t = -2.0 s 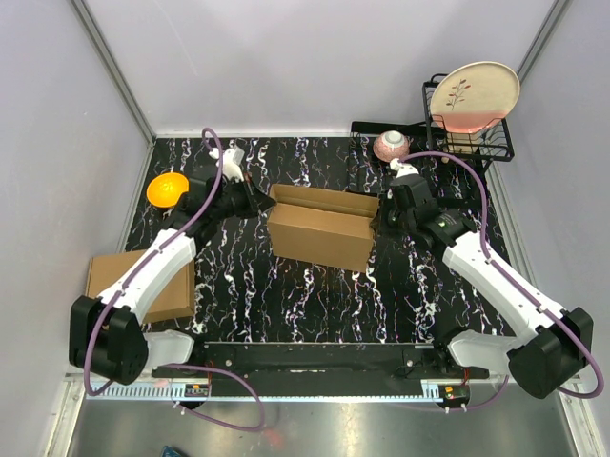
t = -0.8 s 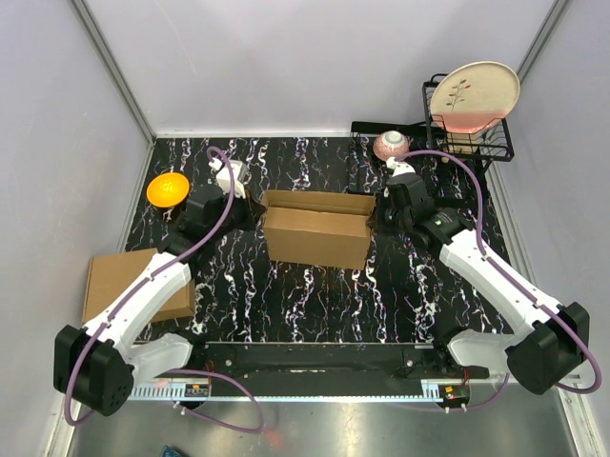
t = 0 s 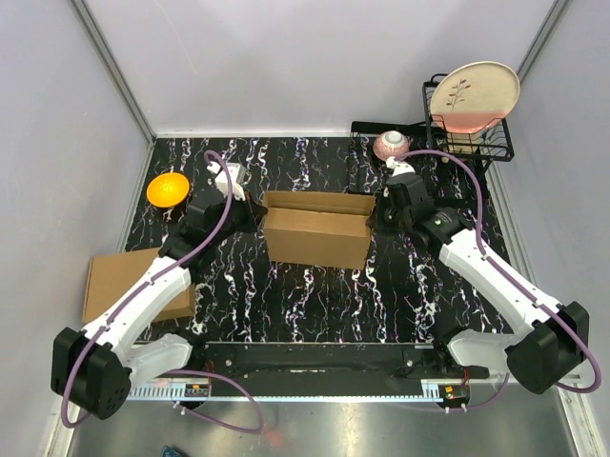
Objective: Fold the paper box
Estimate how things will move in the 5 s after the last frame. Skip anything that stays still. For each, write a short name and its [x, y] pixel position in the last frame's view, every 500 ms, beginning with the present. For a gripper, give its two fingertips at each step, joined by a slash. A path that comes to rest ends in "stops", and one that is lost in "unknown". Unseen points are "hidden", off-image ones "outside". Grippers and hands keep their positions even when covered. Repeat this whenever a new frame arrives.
right gripper: [366, 223]/[371, 227] [366, 223]/[371, 227] [369, 227]/[374, 233] [371, 229]/[378, 236] [381, 220]/[386, 228] [382, 220]/[386, 228] [382, 220]/[386, 228] [382, 219]/[386, 227] [381, 221]/[385, 228] [378, 222]/[382, 231] [377, 228]/[381, 237]

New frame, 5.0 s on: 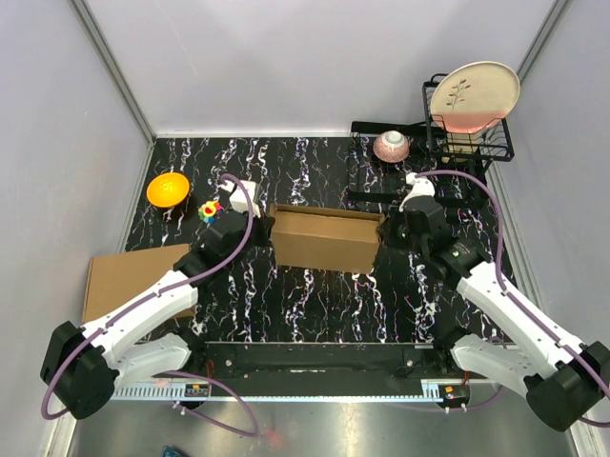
brown cardboard box: [326, 239] [328, 241] [328, 241] [327, 241] [327, 242] [327, 244] [327, 247] [325, 249] [317, 295] [315, 312] [315, 312]
left gripper: [275, 219]/[273, 223] [277, 221]/[274, 225] [277, 221]/[274, 225] [277, 221]/[274, 225] [277, 221]/[274, 225] [278, 221]/[275, 225] [277, 220]/[275, 235] [267, 225]/[267, 250] [267, 205]/[270, 231] [262, 212]/[266, 239] [268, 266]/[262, 277]
right gripper: [376, 228]/[381, 237] [377, 235]/[384, 246] [378, 212]/[387, 231] [371, 211]/[381, 232] [362, 212]/[373, 232] [339, 212]/[350, 228] [320, 217]/[332, 232] [322, 217]/[332, 233] [335, 224]/[342, 246] [335, 223]/[341, 248] [322, 218]/[327, 247]

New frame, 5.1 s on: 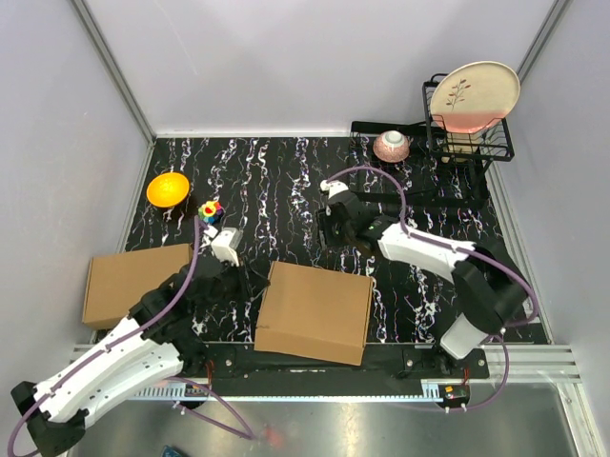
brown cardboard box: [315, 312] [315, 312] [316, 311] [321, 309] [323, 308] [334, 297] [329, 299] [329, 300] [327, 301] [326, 302] [318, 304]
left gripper: [270, 282]/[261, 288] [266, 321]/[265, 324] [265, 351]/[263, 355] [271, 345]/[270, 349] [276, 331]/[273, 335] [288, 319]/[285, 323] [281, 304]/[278, 308] [287, 293]/[285, 297] [311, 335]/[308, 338] [330, 361]/[326, 365] [339, 361]/[335, 365]
right gripper: [318, 217]/[323, 247] [309, 219]/[315, 250] [301, 215]/[307, 246] [299, 221]/[306, 252] [306, 224]/[311, 253] [315, 216]/[319, 245] [321, 215]/[325, 245] [341, 223]/[344, 252] [347, 235]/[349, 263] [349, 237]/[350, 265] [345, 239]/[345, 268]

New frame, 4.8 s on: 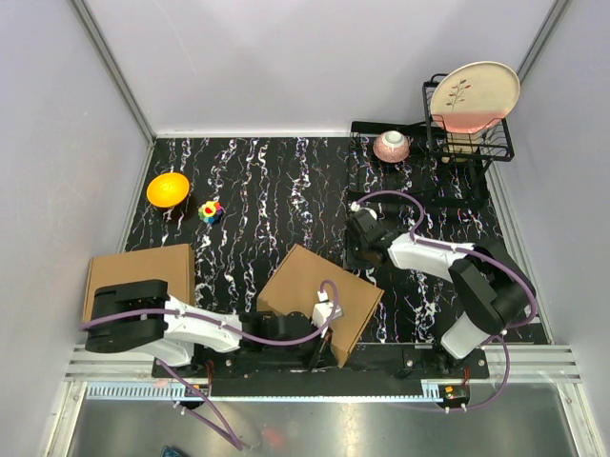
brown cardboard box: [320, 305] [314, 304] [311, 287] [308, 257] [305, 265] [304, 268] [304, 269] [302, 271] [299, 271] stops
left gripper: [337, 363]/[334, 367] [342, 357]/[338, 361] [341, 328]/[337, 333] [316, 299]/[312, 304] [310, 306]/[306, 310] [305, 310]/[302, 314] [314, 337]/[310, 342] [323, 331]/[319, 336] [320, 330]/[316, 334] [310, 331]/[306, 336] [311, 329]/[307, 334]
right gripper: [346, 240]/[347, 268] [342, 238]/[339, 266] [336, 222]/[331, 248] [349, 205]/[346, 233] [350, 213]/[347, 241] [350, 217]/[347, 246] [349, 218]/[346, 246] [346, 221]/[341, 248] [343, 223]/[338, 250] stops

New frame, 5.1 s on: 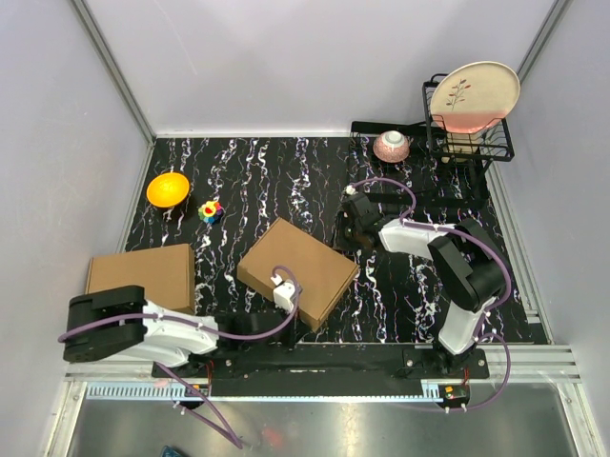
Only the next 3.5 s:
brown cardboard box: [297, 273] [294, 279] [292, 281] [292, 279] [292, 277] [293, 273] [289, 250] [284, 230]
left gripper: [312, 328]/[308, 333] [318, 329]/[314, 334] [311, 319]/[309, 326] [285, 292]/[288, 307] [259, 264]/[267, 287] [252, 248]/[264, 274] [251, 224]/[265, 254] [236, 201]/[254, 229]
right gripper: [339, 223]/[335, 250] [333, 228]/[329, 251] [335, 232]/[328, 254] [348, 235]/[337, 260] [360, 238]/[345, 267] [355, 241]/[338, 273] [340, 212]/[325, 245] [346, 183]/[332, 214]

